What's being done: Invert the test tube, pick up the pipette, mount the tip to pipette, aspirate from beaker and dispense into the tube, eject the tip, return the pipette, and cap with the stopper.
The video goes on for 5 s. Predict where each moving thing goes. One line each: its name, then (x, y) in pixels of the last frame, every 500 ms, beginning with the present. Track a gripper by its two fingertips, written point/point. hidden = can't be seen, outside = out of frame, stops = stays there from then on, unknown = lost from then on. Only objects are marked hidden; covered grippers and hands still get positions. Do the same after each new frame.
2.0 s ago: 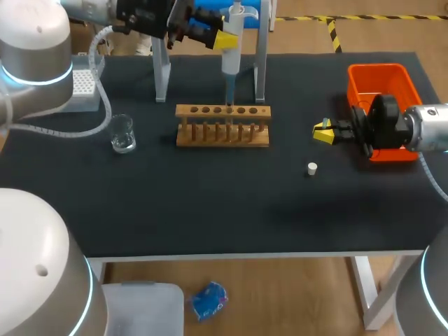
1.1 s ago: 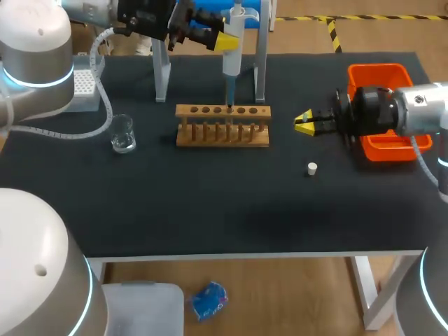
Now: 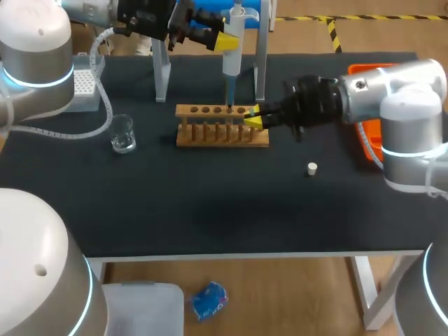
translucent blue pipette tip: (252, 118) (240, 114) (232, 112) stops
robot's right gripper: (241, 122)/(241, 119) (228, 116)/(227, 114) (221, 116)/(220, 114) (218, 115)/(218, 113) (218, 116)/(218, 114) (218, 117)/(218, 115) (217, 116)/(217, 114) (217, 113)/(217, 112) (218, 114)/(218, 112) stops

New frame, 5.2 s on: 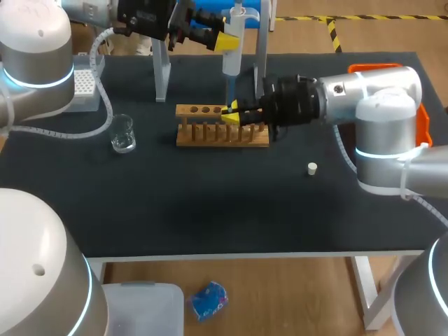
white and blue pipette: (233, 50) (234, 48) (234, 47) (234, 47) (234, 46) (234, 44) (233, 49) (233, 50) (233, 50) (216, 47) (175, 42)
translucent blue pipette tip: (230, 114) (231, 114) (231, 114) (231, 113) (230, 112) (231, 109) (229, 114) (229, 115) (229, 116) (211, 112) (173, 106)
robot's left gripper: (242, 32)/(240, 40) (242, 30)/(240, 39) (242, 29)/(240, 37) (242, 31)/(240, 39) (242, 30)/(240, 38) (242, 27)/(240, 35) (242, 32)/(240, 40) (242, 32)/(240, 40) (242, 32)/(240, 40) (242, 32)/(240, 40) (176, 19)/(175, 27)
robot's right gripper: (219, 117)/(219, 114) (220, 118)/(219, 116) (220, 113)/(219, 111) (217, 114)/(217, 112) (217, 114)/(217, 112) (220, 109)/(219, 107) (222, 111)/(219, 95) (231, 129)/(226, 98) (254, 155)/(251, 124) stops

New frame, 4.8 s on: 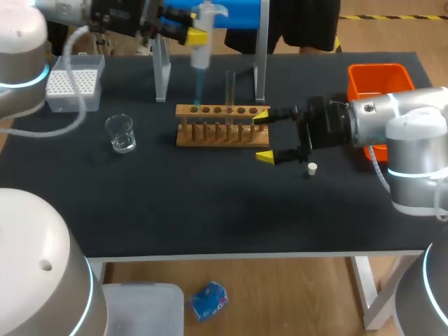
white and blue pipette: (202, 45) (133, 38) (124, 48) (116, 59) stops
translucent blue pipette tip: (197, 109) (138, 100) (134, 112) (130, 124) stops
robot's left gripper: (210, 27)/(209, 35) (138, 16)/(137, 25) (126, 36)/(125, 44) (118, 44)/(117, 51) stops
robot's right gripper: (254, 155)/(250, 124) (254, 155)/(251, 124) (254, 155)/(251, 124) (254, 155)/(250, 124) (253, 155)/(250, 124) (238, 163)/(236, 133) (180, 161)/(183, 132) (141, 155)/(148, 127) (130, 158)/(137, 130) (139, 158)/(146, 130) (149, 155)/(154, 127)

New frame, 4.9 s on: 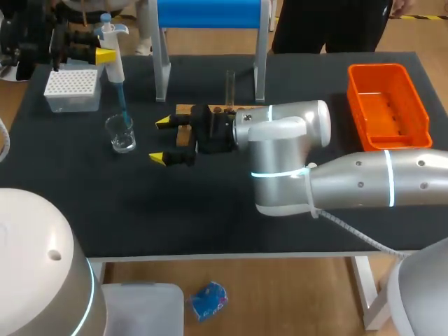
white and blue pipette: (113, 61) (113, 61) (111, 64) (109, 67) (107, 71) (108, 73) (112, 70) (109, 60) (102, 56) (104, 62) (106, 69)
translucent blue pipette tip: (129, 126) (129, 126) (127, 127) (126, 127) (124, 129) (125, 131) (128, 129) (123, 121) (115, 116) (118, 122) (121, 126)
robot's left gripper: (116, 45)/(116, 52) (116, 45)/(116, 52) (117, 47)/(116, 54) (112, 51)/(111, 58) (110, 55)/(110, 62) (110, 57)/(110, 64) (116, 55)/(116, 62) (111, 44)/(111, 51) (104, 40)/(104, 47) (106, 47)/(105, 53) (108, 54)/(108, 61)

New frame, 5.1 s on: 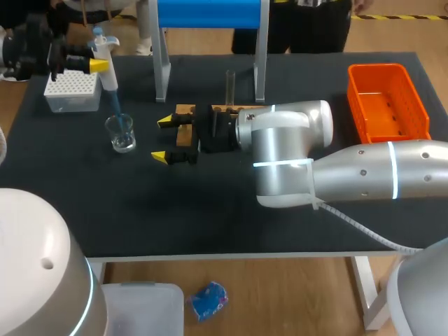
white and blue pipette: (106, 71) (108, 77) (108, 81) (107, 83) stops
translucent blue pipette tip: (122, 127) (123, 131) (124, 134) stops
robot's left gripper: (109, 55)/(108, 62) (110, 61)/(109, 68) (111, 67)/(110, 73) stops
robot's right gripper: (150, 155)/(155, 127) (150, 155)/(155, 127) (150, 155)/(155, 127) (150, 155)/(155, 127) (150, 155)/(155, 127) (150, 155)/(155, 127) (150, 133)/(157, 104) (155, 77)/(162, 44) (150, 60)/(151, 27) (145, 53)/(145, 22) (118, 37)/(120, 25)

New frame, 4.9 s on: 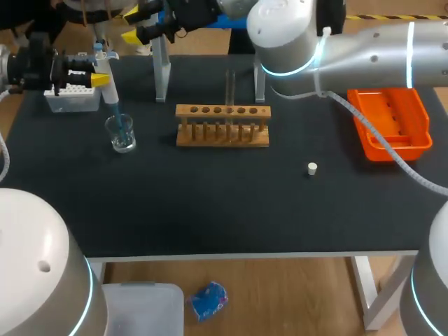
robot's right gripper: (122, 39)/(123, 23) (104, 33)/(104, 33) (96, 39)/(96, 38) (96, 44)/(96, 44) (95, 44)/(95, 44) (94, 45)/(94, 45) (92, 43)/(92, 43) (90, 40)/(90, 40) (88, 41)/(88, 41) (90, 41)/(90, 41) (92, 45)/(92, 45)

